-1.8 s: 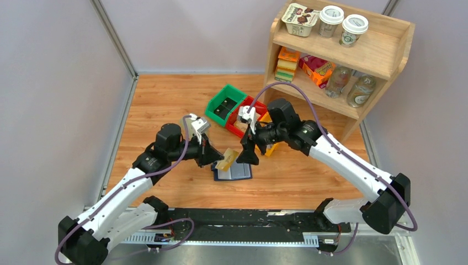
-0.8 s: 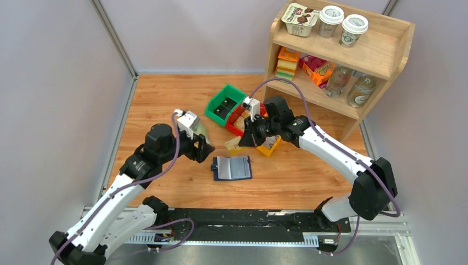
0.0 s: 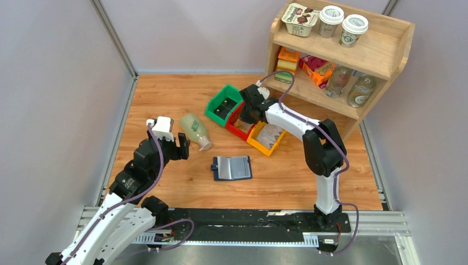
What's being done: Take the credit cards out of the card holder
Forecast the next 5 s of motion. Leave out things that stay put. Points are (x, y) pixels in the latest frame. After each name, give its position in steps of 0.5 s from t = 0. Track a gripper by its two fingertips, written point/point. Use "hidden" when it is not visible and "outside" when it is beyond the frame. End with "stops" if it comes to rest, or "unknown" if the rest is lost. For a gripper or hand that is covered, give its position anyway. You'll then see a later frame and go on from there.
robot's left gripper: (172, 137)/(190, 140) (186, 143)/(202, 146) (206, 153)/(220, 156) (206, 164)/(219, 165) (213, 171)/(215, 171) (216, 172)/(217, 172) stops
robot's right gripper: (243, 118)/(243, 118) (241, 116)/(251, 120) (238, 139)/(256, 140) (239, 167)/(253, 166) (238, 168)/(248, 167) (237, 166)/(248, 165) (240, 166)/(250, 165) (232, 168)/(242, 166) (233, 161)/(245, 159) (239, 165)/(251, 162) (238, 166)/(250, 164)

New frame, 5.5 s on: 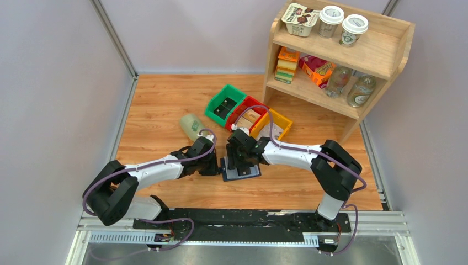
black credit card: (244, 167) (249, 166) (248, 166) (247, 166) (247, 166) (246, 165) (246, 165) (244, 164) (239, 164) (234, 166) (235, 168)
robot's left gripper: (219, 173)/(219, 173) (219, 172)/(220, 172) (220, 161)/(223, 161) (234, 157)/(236, 157) (238, 163)/(243, 162) (240, 165)/(244, 164) (241, 164)/(241, 164) (242, 162)/(242, 162) (235, 164)/(235, 164) (230, 166)/(230, 166) (231, 168)/(231, 168)
robot's right gripper: (230, 167)/(240, 166) (222, 170)/(229, 169) (223, 165)/(229, 164) (240, 157)/(243, 156) (251, 163)/(254, 163) (249, 164)/(252, 164) (249, 163)/(251, 163) (248, 163)/(250, 163) (244, 163)/(246, 163) (242, 163)/(244, 163) (241, 165)/(242, 165)

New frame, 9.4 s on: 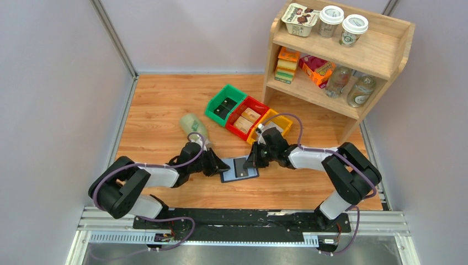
black credit card: (241, 167) (242, 166) (243, 166) (244, 165) (244, 165) (243, 164) (237, 164) (230, 164) (225, 163) (226, 160) (226, 157)
robot's left gripper: (228, 168)/(229, 167) (231, 164)/(234, 162) (234, 166)/(239, 162) (239, 165)/(240, 165) (240, 164)/(242, 163) (240, 163)/(240, 163) (235, 164)/(235, 164) (229, 166)/(229, 166) (222, 159)/(222, 159) stops
robot's right gripper: (244, 165)/(245, 165) (250, 164)/(251, 164) (251, 164)/(251, 164) (250, 163)/(250, 163) (250, 163)/(250, 163) (249, 163)/(249, 163) (247, 163)/(247, 163) (247, 162)/(247, 162) (251, 161)/(254, 161) (248, 146)/(255, 132) (234, 157)/(234, 144)

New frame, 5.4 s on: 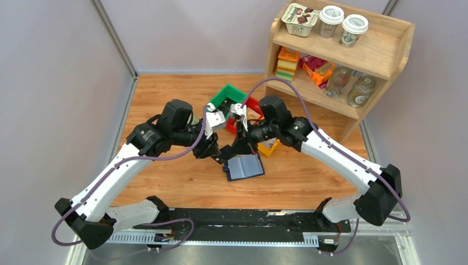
black credit card: (224, 154) (232, 118) (222, 111) stops
robot's left gripper: (218, 146)/(221, 153) (164, 133)/(187, 137) (160, 142)/(182, 142) (163, 143)/(185, 143) (173, 144)/(193, 145) (190, 148)/(209, 148) (212, 159)/(227, 159) (228, 166)/(237, 167) (232, 167)/(238, 167) (230, 171)/(235, 171) (232, 171)/(238, 171)
robot's right gripper: (229, 152)/(229, 152) (232, 119)/(232, 119) (225, 101)/(225, 101) (221, 105)/(226, 108) (226, 101)/(238, 106) (242, 113)/(262, 115) (254, 147)/(271, 146) (259, 165)/(268, 164) (255, 165)/(262, 165) (252, 167)/(258, 166) (244, 167)/(250, 167)

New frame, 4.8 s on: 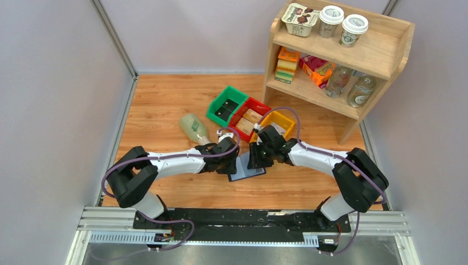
dark blue card holder: (246, 167) (240, 168) (235, 168) (231, 168) (231, 168) (231, 168) (230, 168) (232, 168) (236, 168) stops
robot's left gripper: (231, 171)/(236, 171) (226, 173)/(231, 172) (219, 171)/(225, 170) (211, 173)/(218, 171) (206, 172)/(214, 169) (213, 166)/(222, 164) (213, 164)/(224, 163) (212, 171)/(219, 170) (218, 172)/(223, 171) (220, 173)/(224, 172) (211, 174)/(218, 172)
robot's right gripper: (248, 167)/(254, 167) (237, 170)/(243, 169) (228, 173)/(235, 171) (220, 170)/(228, 167) (211, 165)/(220, 162) (220, 157)/(232, 154) (239, 163)/(251, 162) (239, 166)/(249, 165) (239, 168)/(247, 167) (229, 164)/(237, 164) (220, 168)/(229, 167)

